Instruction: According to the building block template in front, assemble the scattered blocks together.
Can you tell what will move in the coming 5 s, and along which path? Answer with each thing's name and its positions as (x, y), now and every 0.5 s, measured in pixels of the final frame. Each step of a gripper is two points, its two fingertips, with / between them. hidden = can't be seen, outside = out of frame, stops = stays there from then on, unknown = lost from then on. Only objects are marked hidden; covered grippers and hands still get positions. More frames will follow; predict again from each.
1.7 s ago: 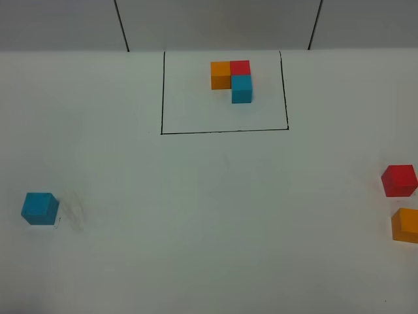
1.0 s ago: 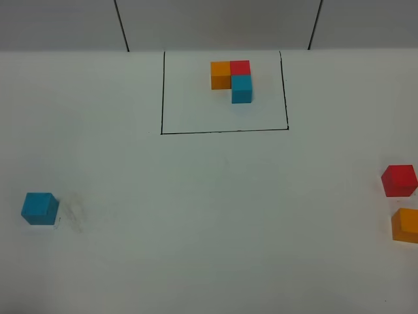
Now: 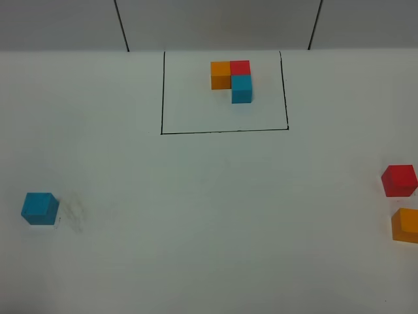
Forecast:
blue cube: (40, 209) (40, 209) (40, 209) (40, 209) (40, 209) (40, 209) (40, 209) (39, 208) (40, 208) (81, 208) (126, 209)
left gripper: outside outside outside outside outside (39, 199)/(46, 180) (51, 205)/(58, 186) (48, 210)/(55, 192) (46, 215)/(52, 197) (88, 220)/(87, 195) (132, 226)/(125, 193)

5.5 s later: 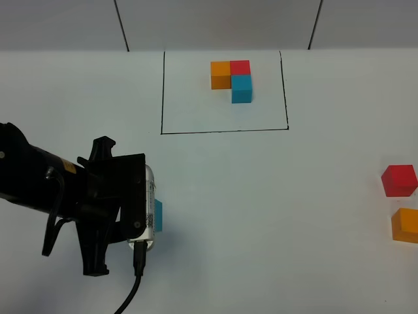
blue cube: (144, 215) (142, 215) (142, 215) (151, 205) (180, 181) (199, 184) (217, 187) (208, 188) (216, 182) (217, 189) (219, 196)
left gripper: (136, 233)/(136, 199) (135, 233)/(134, 199) (138, 234)/(134, 199) (152, 223)/(142, 189) (181, 198)/(172, 165) (199, 199)/(192, 169) (215, 200)/(211, 172) (205, 201)/(204, 173) (213, 196)/(212, 167) (215, 202)/(215, 174) (218, 208)/(217, 182)

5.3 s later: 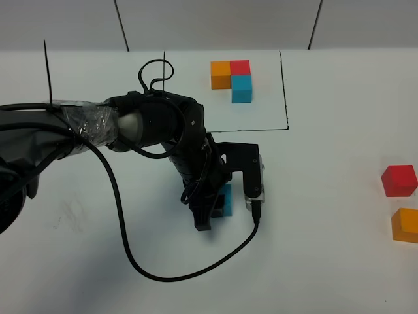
left gripper: (219, 212)/(218, 186) (221, 211)/(219, 185) (223, 215)/(220, 177) (228, 190)/(220, 155) (233, 179)/(216, 152) (236, 139)/(227, 124) (168, 126)/(166, 111) (49, 139)/(50, 126) outside outside outside

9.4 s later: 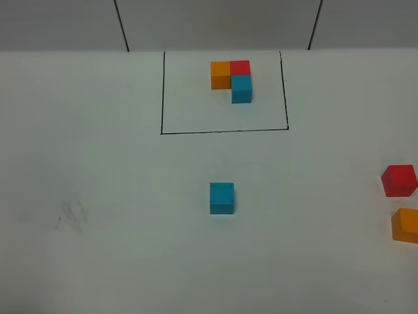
red cube: (399, 181) (399, 181) (399, 181) (399, 181) (399, 181) (399, 181) (399, 182) (397, 182) (395, 178) (386, 163) (349, 118)
right gripper: outside outside outside outside (400, 179)/(389, 161) (384, 187)/(375, 170) (380, 196)/(371, 175) (387, 192)/(379, 171) (390, 188)/(383, 165) (382, 174)/(375, 151) (345, 132)/(338, 117)

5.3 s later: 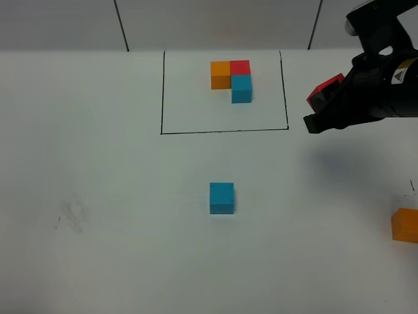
red cube: (328, 94) (283, 114) (247, 114) (240, 118) (230, 128) (219, 137) (212, 146) (219, 157) (228, 163) (225, 164) (229, 172)
right gripper: (325, 109)/(317, 98) (281, 130)/(274, 116) (249, 126)/(243, 99) (243, 126)/(238, 99) (232, 134)/(228, 108) (220, 142)/(217, 118) (211, 149)/(209, 128) (215, 159)/(215, 139) (221, 164)/(224, 145) (218, 165)/(221, 146) (220, 173)/(226, 155)

